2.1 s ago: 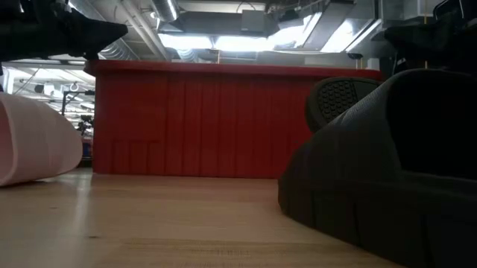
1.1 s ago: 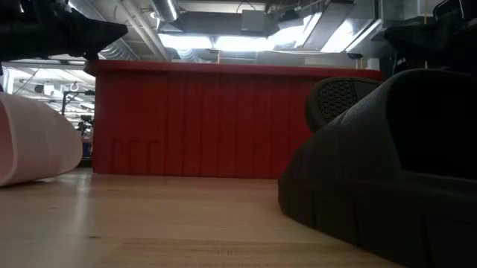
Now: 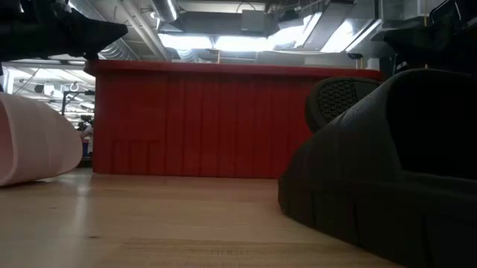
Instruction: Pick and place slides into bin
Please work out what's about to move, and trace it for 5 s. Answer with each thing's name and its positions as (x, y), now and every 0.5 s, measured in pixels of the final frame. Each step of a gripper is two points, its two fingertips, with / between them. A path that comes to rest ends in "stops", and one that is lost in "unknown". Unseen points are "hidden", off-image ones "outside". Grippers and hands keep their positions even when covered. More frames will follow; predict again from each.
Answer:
robot's left gripper: (125, 28)/(125, 28) (125, 28)/(125, 28) (125, 28)/(125, 28) (122, 16)/(122, 16) (121, 8)/(121, 8) (138, 13)/(138, 13) outside outside (38, 26)/(37, 26) (45, 44)/(37, 42) (61, 47)/(32, 44)
robot's right gripper: (383, 30)/(381, 31) (383, 31)/(381, 32) (383, 32)/(381, 33) (379, 35)/(378, 36) (367, 17)/(367, 17) outside outside outside outside outside outside

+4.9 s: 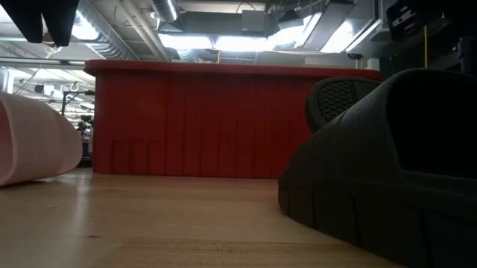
pink slide sandal: (26, 140) (26, 140) (26, 140) (26, 140) (25, 139) (25, 139) (22, 141) (14, 148) (15, 146) (48, 102) (101, 36)
robot's left gripper: (59, 46)/(34, 43) (60, 83)/(23, 86) (36, 103)/outside (27, 111)/outside (41, 119)/(6, 131) (24, 122)/outside (26, 122)/outside outside (19, 123)/(18, 123) (81, 86)/(81, 86) (139, 25)/(139, 25)

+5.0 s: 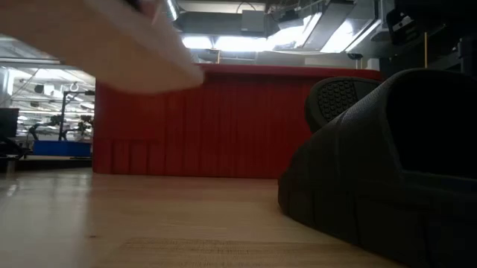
pink slide sandal: (101, 36) (198, 0) (213, 0) (203, 2) (204, 7) (202, 18) (203, 42) (192, 65) hidden hidden hidden
robot's left gripper: (139, 25)/(139, 25) outside outside outside outside (199, 12)/(199, 12) (204, 33)/(204, 33) (199, 47)/(199, 47) (186, 80)/(186, 80) (186, 89)/(186, 89) (184, 110)/(184, 110)
robot's right gripper: outside outside outside outside outside outside outside (339, 1)/(339, 1) (339, 1)/(339, 1) (337, 3)/(337, 3) (332, 14)/(332, 14)

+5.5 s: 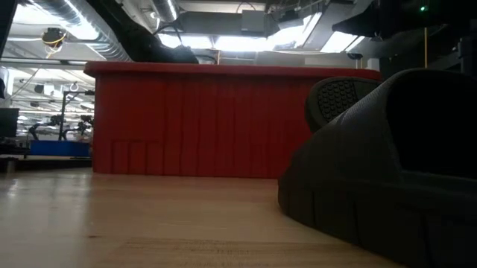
robot's left gripper: (175, 125)/(175, 125) (169, 132)/(169, 132) (166, 139)/(166, 139) (166, 143)/(166, 143) (165, 143)/(163, 147) (162, 137)/(160, 142) (170, 108)/(169, 113) (182, 75)/(182, 79) (187, 54)/(188, 57) (209, 25)/(209, 25) (213, 15)/(213, 15)
robot's right gripper: (330, 24)/(330, 24) (329, 31)/(329, 31) (329, 32)/(329, 32) (329, 32)/(329, 32) (329, 33)/(329, 33) (329, 32)/(329, 32) (329, 32)/(329, 32) (330, 46)/(330, 45) (330, 44)/(330, 44) (343, 41)/(343, 41) (405, 72)/(405, 72)

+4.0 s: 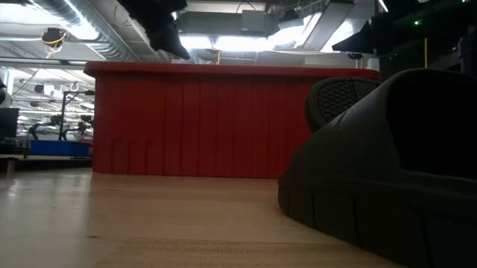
robot's left gripper: (187, 54)/(188, 57) (209, 25)/(209, 25) (213, 15)/(213, 15) (213, 15)/(213, 15) (212, 16)/(212, 16) (210, 21)/(210, 21) stops
robot's right gripper: (330, 44)/(330, 44) (343, 41)/(343, 41) (405, 72)/(405, 72) (416, 97)/(416, 97) (389, 97)/(389, 97) (388, 107)/(388, 107) (396, 131)/(396, 131) (396, 128)/(397, 128) (403, 137)/(408, 135) (398, 141)/(406, 140) (397, 141)/(405, 139)

